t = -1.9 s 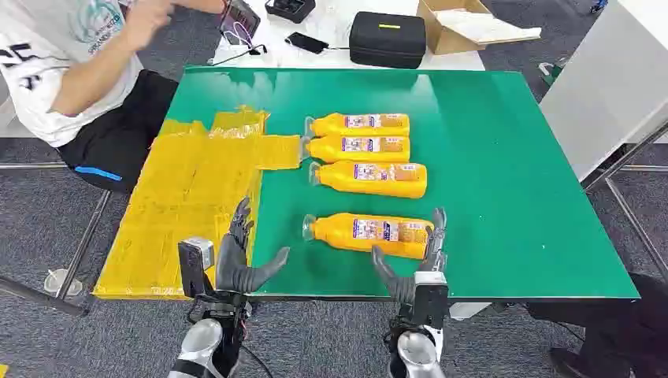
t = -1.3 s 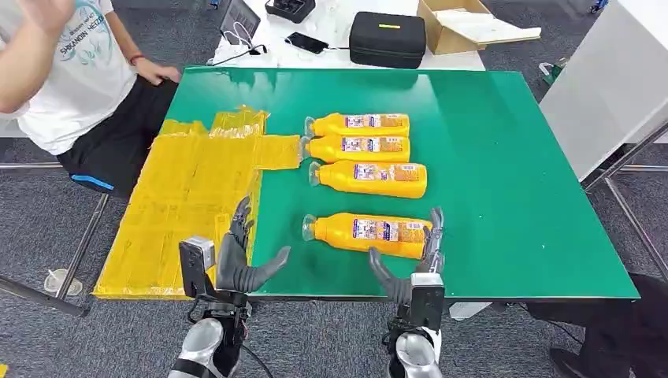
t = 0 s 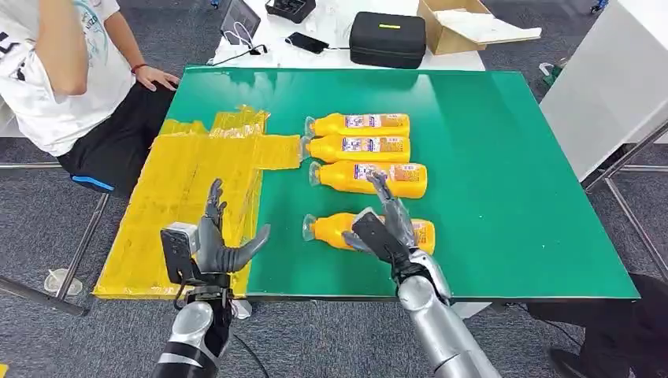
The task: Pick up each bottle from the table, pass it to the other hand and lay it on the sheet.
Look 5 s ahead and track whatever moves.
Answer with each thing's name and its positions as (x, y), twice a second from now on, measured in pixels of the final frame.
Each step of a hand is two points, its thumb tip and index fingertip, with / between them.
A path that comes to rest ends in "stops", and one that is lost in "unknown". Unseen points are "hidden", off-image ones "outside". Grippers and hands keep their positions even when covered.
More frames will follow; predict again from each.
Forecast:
orange detergent bottle: (372, 234) (372, 233) (372, 232) (372, 232) (373, 232) (375, 226) (377, 212) (379, 198) (367, 195) (334, 207) (301, 219)
left robot hand: (268, 226)/(219, 180) (263, 222)/(215, 175) (266, 223)/(218, 176) (269, 224)/(223, 177) (272, 225)/(228, 179) (278, 227)/(237, 178) (288, 229)/(253, 176) (298, 231)/(269, 173) (305, 234)/(283, 174) (307, 236)/(293, 181) (310, 238)/(304, 189)
right robot hand: (344, 234)/(369, 174) (346, 250)/(361, 188) (365, 256)/(367, 197) (371, 254)/(370, 203) (378, 253)/(374, 209) (381, 248)/(380, 210) (379, 240)/(390, 203) (376, 232)/(401, 195) (364, 232)/(394, 194) (338, 245)/(362, 202) (311, 258)/(329, 209)
human hand on the left: outside outside (117, 59)/(121, 71) (127, 101)/(128, 115) (138, 143)/(136, 159) (144, 168)/(140, 185) stops

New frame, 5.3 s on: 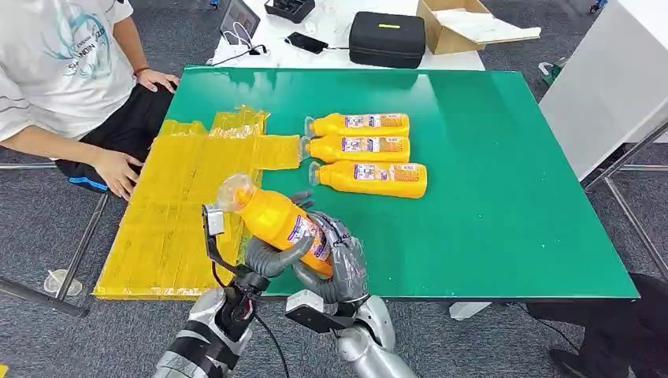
orange detergent bottle: (282, 227) (276, 227) (268, 220) (233, 192) (170, 151) (159, 158) (178, 193) (192, 217) (194, 220) (194, 220) (196, 214)
orange detergent bottle: (371, 179) (371, 179) (376, 188) (385, 212) (388, 237) stops
left robot hand: (311, 239)/(310, 193) (306, 238)/(301, 203) (296, 227)/(288, 198) (255, 197)/(239, 171) (179, 157)/(159, 127) (167, 171)/(164, 129) (190, 203)/(187, 169) (210, 224)/(205, 192) (220, 228)/(212, 189) (199, 202)/(187, 172) (181, 187)/(149, 158)
right robot hand: (295, 265)/(310, 214) (290, 268)/(304, 213) (295, 267)/(319, 207) (317, 262)/(347, 193) (348, 258)/(357, 181) (347, 257)/(353, 180) (346, 256)/(348, 180) (347, 253)/(347, 180) (350, 248)/(352, 181) (332, 242)/(346, 182) (339, 243)/(355, 186)
human hand on the left: (141, 163)/(139, 180) (200, 110)/(206, 120) (307, 160)/(316, 172) (331, 183)/(339, 197) (328, 167)/(336, 179) (129, 27)/(144, 33) outside outside (90, 81)/(106, 96) (114, 142)/(119, 167) (141, 181)/(138, 210)
second person's hand: outside outside outside outside (644, 304)/(637, 317) (629, 302)/(615, 305) (639, 307)/(623, 309) (650, 311)/(636, 312) outside outside outside

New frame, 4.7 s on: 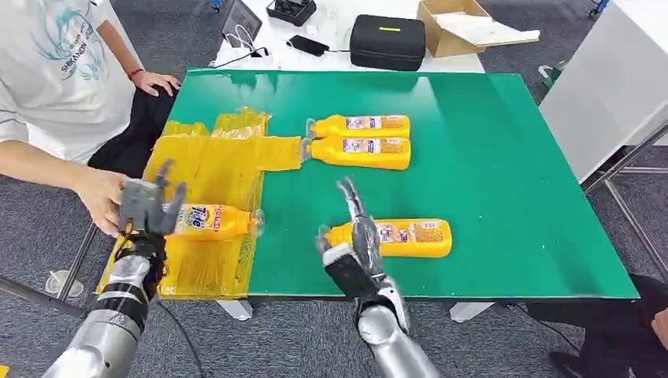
orange detergent bottle: (194, 220) (196, 210) (199, 192) (203, 141) (206, 112) stops
orange detergent bottle: (388, 237) (388, 237) (388, 237) (388, 238) (385, 238) (383, 230) (391, 211) (400, 192) (404, 189) (391, 198) (349, 213)
orange detergent bottle: (358, 150) (358, 150) (358, 150) (358, 150) (358, 150) (359, 156) (360, 169) (362, 182) (364, 210) (365, 233) (365, 233)
left robot hand: (184, 185)/(169, 161) (180, 189)/(136, 156) (179, 192)/(113, 152) (192, 191)/(133, 149) (208, 192)/(153, 148) (225, 198)/(177, 153) (240, 206)/(203, 160) (254, 214)/(228, 166) (263, 227)/(250, 171) (270, 241)/(268, 174) (281, 247)/(281, 179)
right robot hand: (319, 240)/(340, 183) (352, 245)/(365, 189) (384, 251)/(389, 196) (414, 266)/(407, 209) (425, 271)/(414, 215) (413, 262)/(412, 208) (408, 251)/(425, 200) (403, 240)/(438, 193) (398, 240)/(443, 197) (385, 249)/(429, 207) (354, 262)/(388, 215)
human hand on the left: (130, 183)/(127, 214) (148, 180)/(146, 207) (163, 170)/(164, 190) (169, 124)/(177, 138) (167, 95)/(182, 106) (182, 102)/(198, 117) (238, 131)/(250, 148) (294, 160)/(302, 179) (317, 190)/(323, 211) (255, 146)/(265, 161) (145, 49)/(162, 54)

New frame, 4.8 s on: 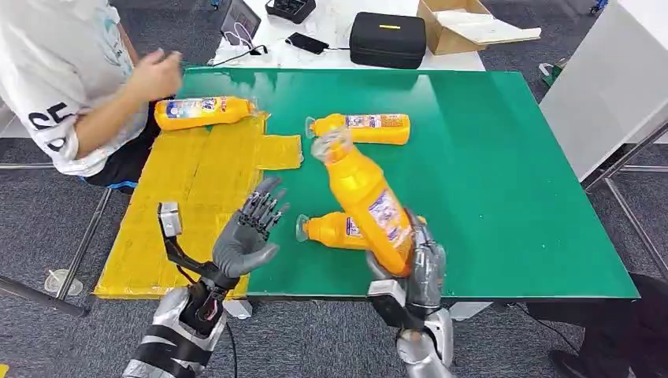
orange detergent bottle: (369, 206) (319, 223) (287, 237) (285, 239) (250, 215) (207, 185) (163, 154) (169, 167) (188, 190) (182, 217) (184, 220)
orange detergent bottle: (360, 127) (360, 127) (360, 127) (360, 127) (360, 127) (360, 127) (360, 127) (360, 127) (360, 127) (361, 127) (363, 157)
left robot hand: (277, 246)/(276, 178) (287, 247)/(289, 180) (293, 247)/(297, 183) (294, 244)/(291, 199) (265, 217)/(249, 176) (229, 183)/(197, 142) (192, 150)/(146, 108) (201, 168)/(172, 131) (222, 198)/(217, 168) (214, 223)/(211, 197) (222, 230)/(219, 194)
right robot hand: (369, 256)/(408, 211) (330, 271)/(357, 221) (302, 283)/(323, 230) (298, 286)/(320, 234) (318, 276)/(336, 224) (343, 264)/(357, 209) (368, 251)/(378, 195) (369, 248)/(375, 189) (364, 246)/(366, 185) (357, 257)/(360, 184) (354, 252)/(356, 182)
human hand on the left: (161, 51)/(178, 55) (122, 46)/(137, 51) (93, 48)/(105, 53) (91, 45)/(103, 50) (94, 44)/(105, 50) (96, 44)/(108, 50) (99, 44)/(110, 51) (110, 36)/(122, 44) (123, 27)/(137, 35) (332, 113)/(336, 133) (324, 139)/(327, 156)
second person's hand: outside outside outside outside outside outside outside outside (640, 297)/(624, 300) (643, 305)/(627, 308) (653, 294)/(642, 300)

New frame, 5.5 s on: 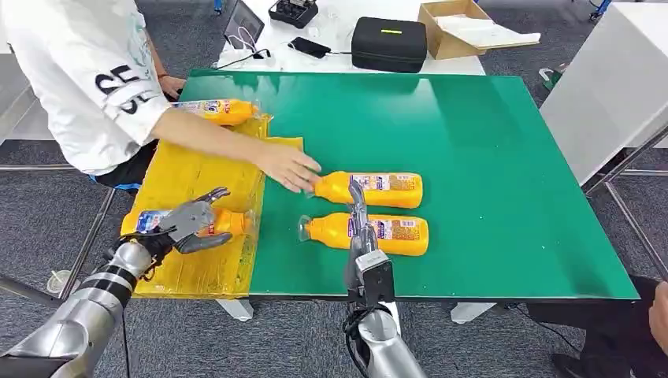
orange detergent bottle: (186, 223) (187, 220) (191, 199) (198, 152) (200, 133) stops
orange detergent bottle: (365, 233) (365, 233) (366, 232) (366, 230) (369, 225) (371, 224) (364, 205) (360, 183) (372, 187) (384, 191) (311, 218)
left robot hand: (230, 236)/(228, 190) (196, 203)/(161, 165) (177, 184)/(122, 150) (181, 188)/(123, 149) (190, 187)/(135, 146) (201, 186)/(149, 148) (214, 190)/(167, 153) (232, 202)/(198, 160) (247, 218)/(230, 166) (263, 235)/(262, 171) (283, 242)/(286, 174)
right robot hand: (352, 246)/(353, 181) (341, 241)/(359, 181) (344, 240)/(367, 184) (370, 248)/(378, 191) (387, 252)/(383, 202) (389, 249)/(385, 208) (378, 238)/(388, 195) (370, 227)/(396, 182) (375, 232)/(408, 191) (379, 237)/(420, 200) (318, 262)/(347, 218)
human hand on the left: (316, 166)/(318, 180) (215, 182)/(217, 195) (157, 175)/(161, 186) (164, 131)/(170, 143) (154, 132)/(158, 144) (139, 160)/(137, 174) (146, 161)/(142, 175) (147, 161)/(142, 175) outside outside (76, 35)/(90, 41)
human hand on the right: (173, 98)/(183, 93) (162, 95)/(174, 93) (155, 93)/(169, 93) stops

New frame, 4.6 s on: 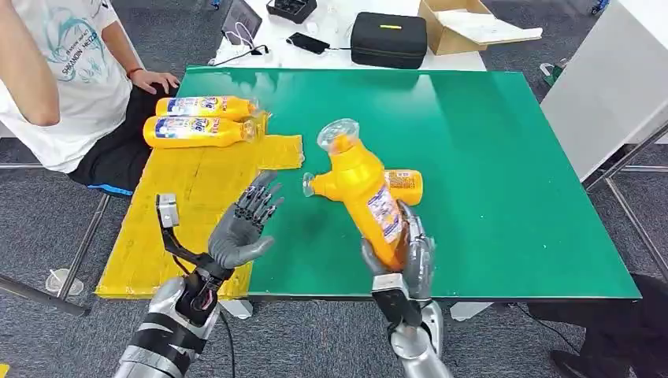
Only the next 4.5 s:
orange detergent bottle: (366, 195) (298, 223) (280, 232) (280, 235) (276, 232) (259, 219) (195, 176) (144, 155) (171, 176) (190, 207)
orange detergent bottle: (365, 187) (365, 187) (365, 187) (374, 225) (375, 239) stops
left robot hand: (271, 240)/(270, 172) (286, 242)/(289, 174) (289, 243)/(292, 179) (290, 242)/(290, 194) (284, 235)/(282, 193) (269, 218)/(258, 180) (215, 172)/(185, 142) (165, 161)/(152, 117) (200, 185)/(198, 151) (220, 214)/(218, 185)
right robot hand: (364, 241)/(402, 203) (306, 267)/(333, 222) (288, 276)/(310, 230) (287, 278)/(311, 235) (291, 275)/(322, 226) (305, 268)/(337, 211) (345, 251)/(355, 194) (347, 248)/(353, 184) (344, 249)/(347, 183) (339, 250)/(340, 186)
human hand on the left: outside (76, 35)/(90, 41) (239, 121)/(244, 135) (310, 194)/(320, 211) (234, 104)/(246, 117) (151, 2)/(164, 10) outside outside outside (132, 49)/(143, 60)

